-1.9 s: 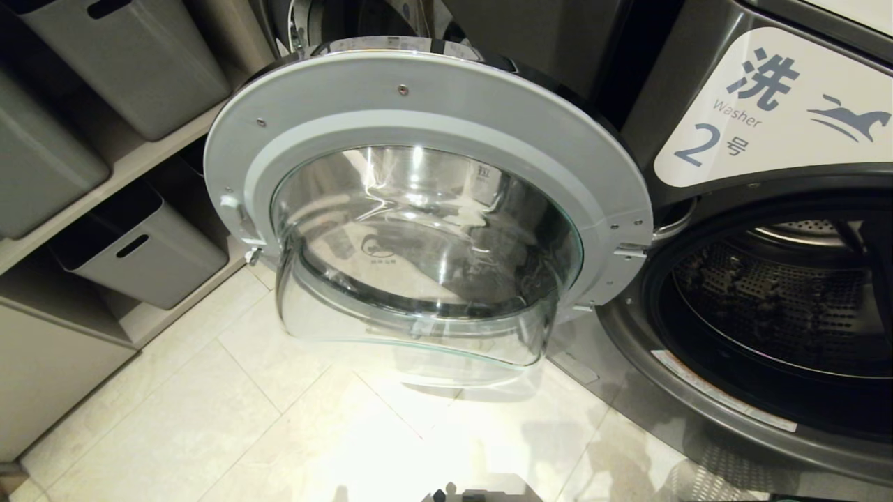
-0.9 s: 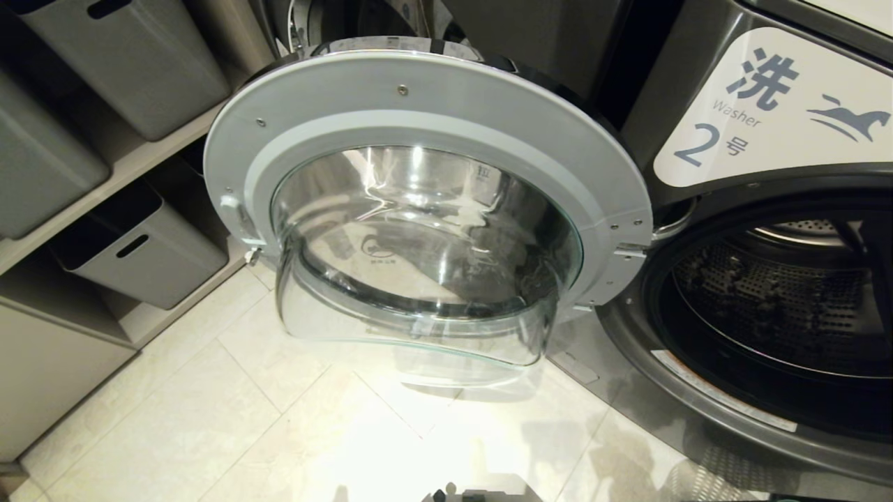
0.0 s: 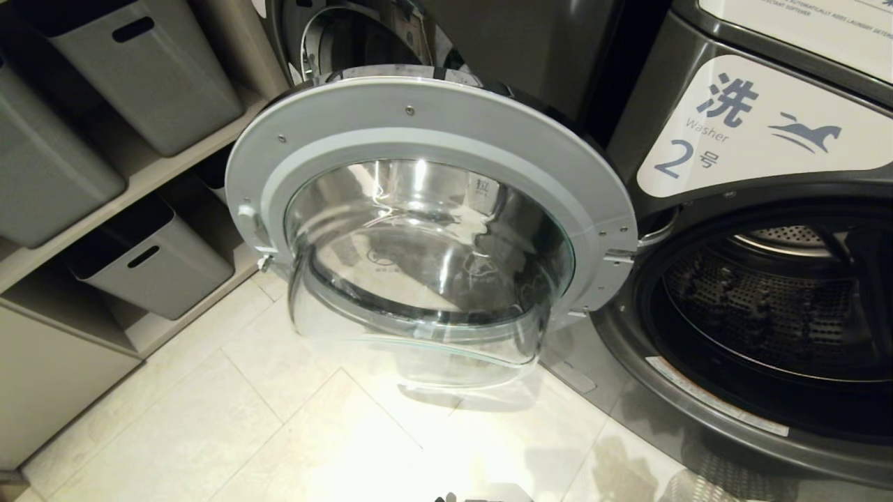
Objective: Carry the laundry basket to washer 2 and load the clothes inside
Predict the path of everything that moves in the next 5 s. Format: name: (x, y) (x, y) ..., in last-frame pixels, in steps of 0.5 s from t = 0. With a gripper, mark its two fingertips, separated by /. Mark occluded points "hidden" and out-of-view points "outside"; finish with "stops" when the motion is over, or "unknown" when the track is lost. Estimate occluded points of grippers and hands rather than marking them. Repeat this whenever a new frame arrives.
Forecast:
green perforated laundry basket: hidden hidden hidden (762, 498) (748, 482) (740, 470) (737, 463) stops
robot's right gripper: outside outside outside outside outside outside outside outside (788, 424)/(791, 425) (785, 445)/(788, 446) (809, 480)/(811, 482)

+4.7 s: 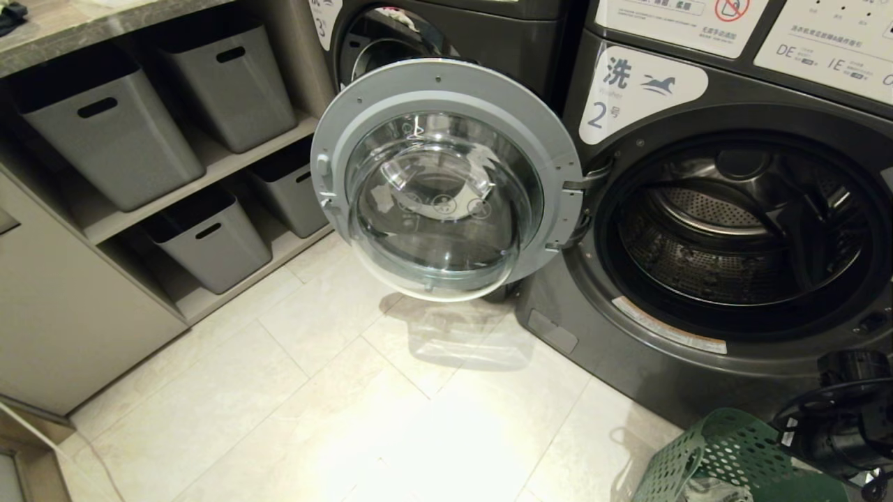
robot's right gripper: (799, 460)/(802, 462) (804, 486)/(817, 493) (762, 479)/outside (747, 492)/outside (726, 487)/outside (730, 489)/outside (745, 485)/outside outside outside outside outside

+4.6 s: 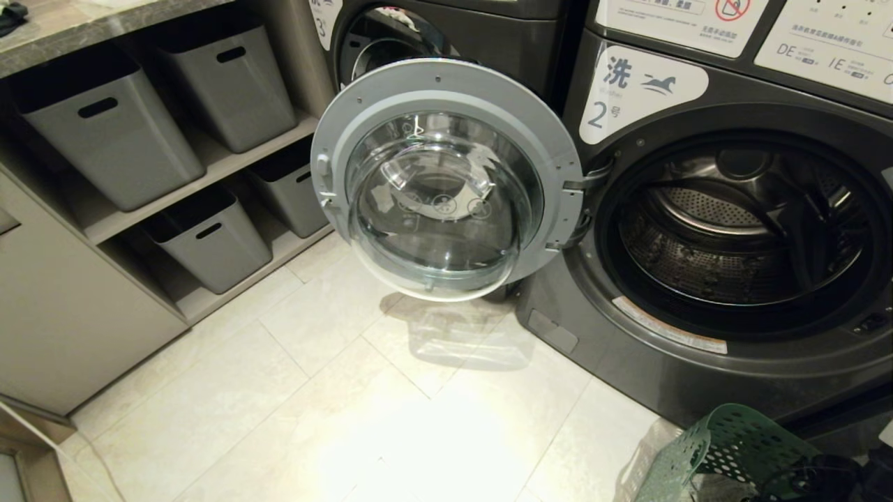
grey garment: (723, 489) (725, 490) (727, 491) (729, 488) (731, 485) (736, 479) stops
robot's right gripper: outside outside outside outside outside outside outside outside (721, 487)/outside (722, 462)/(774, 485) (728, 454)/(779, 477)

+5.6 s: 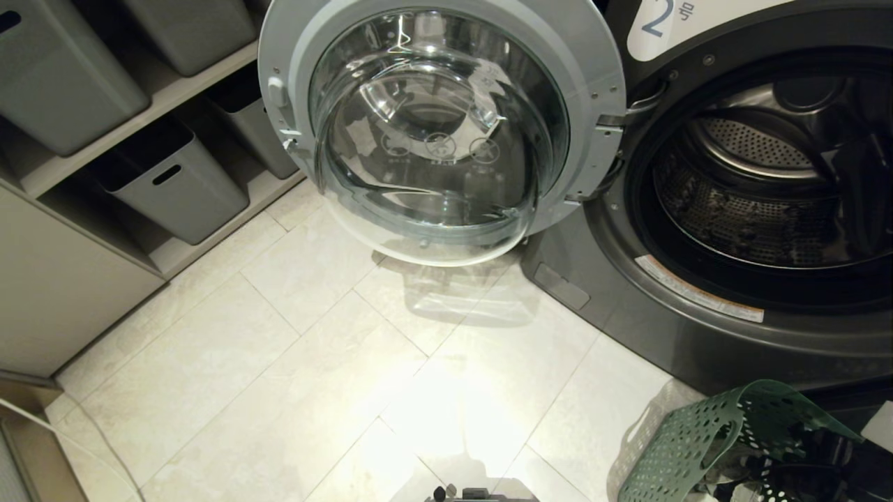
grey garment: (738, 477) (738, 477) (739, 478) (739, 480) (739, 481) (744, 483) (750, 484) (758, 477) (770, 451) (786, 419) (804, 384)
robot's right gripper: (744, 464)/(797, 489) (753, 472)/(784, 488) (762, 494)/(765, 495) outside outside outside outside (800, 482)/(802, 483) (831, 430)/(835, 430) (840, 340)/(844, 339) (868, 294)/(872, 294)

